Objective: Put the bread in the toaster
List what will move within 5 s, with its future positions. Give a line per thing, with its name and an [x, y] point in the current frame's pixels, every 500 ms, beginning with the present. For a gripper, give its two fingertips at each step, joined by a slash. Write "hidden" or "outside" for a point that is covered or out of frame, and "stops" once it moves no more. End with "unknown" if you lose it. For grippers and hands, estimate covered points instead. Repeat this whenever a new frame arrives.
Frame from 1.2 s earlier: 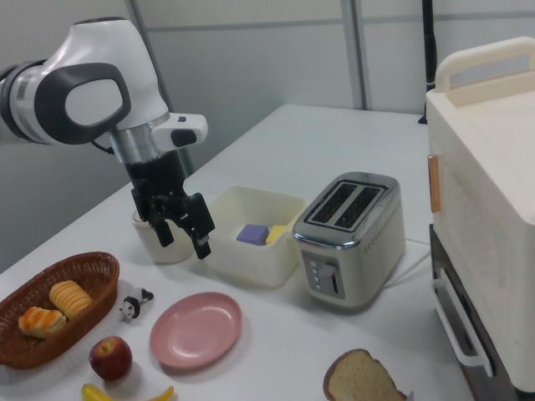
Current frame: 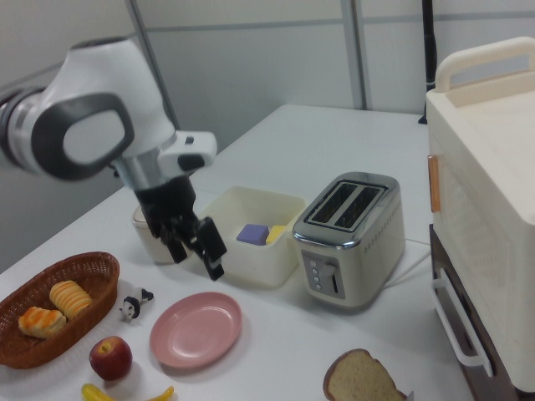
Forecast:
slice of bread: [365, 391] [365, 391] [365, 391] [365, 391] [365, 391] [373, 382] [381, 370] [359, 280] [341, 203] [331, 172] [328, 171]
gripper: [219, 276]/[186, 260] [237, 335]/[198, 315] [285, 384]/[238, 372] outside/[284, 397] outside/[318, 398] outside/[338, 399] [365, 379]/[356, 376] [355, 289]/[346, 287] [315, 201]/[307, 199] [320, 170]/[313, 168] [309, 167]/[302, 166]

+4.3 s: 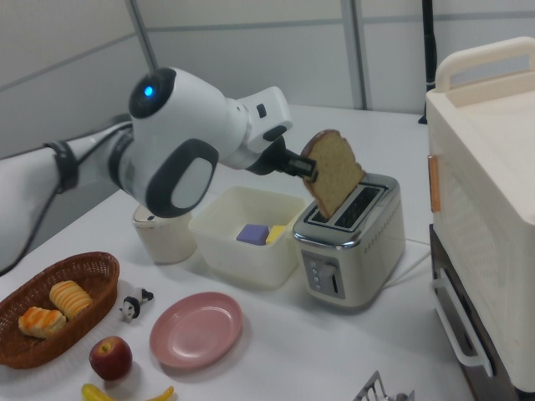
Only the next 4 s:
slice of bread: [333, 172] [329, 171] [326, 170] [324, 172] [324, 177] [324, 183] [328, 190] [334, 198] [339, 206]
gripper: [315, 176]/[308, 174] [313, 169]/[306, 167] [309, 173]/[302, 171] [307, 185]/[300, 183] [312, 185]/[304, 183] [314, 189]/[306, 189] [318, 197]/[304, 196] [324, 215]/[286, 209] [272, 250]/[233, 240]

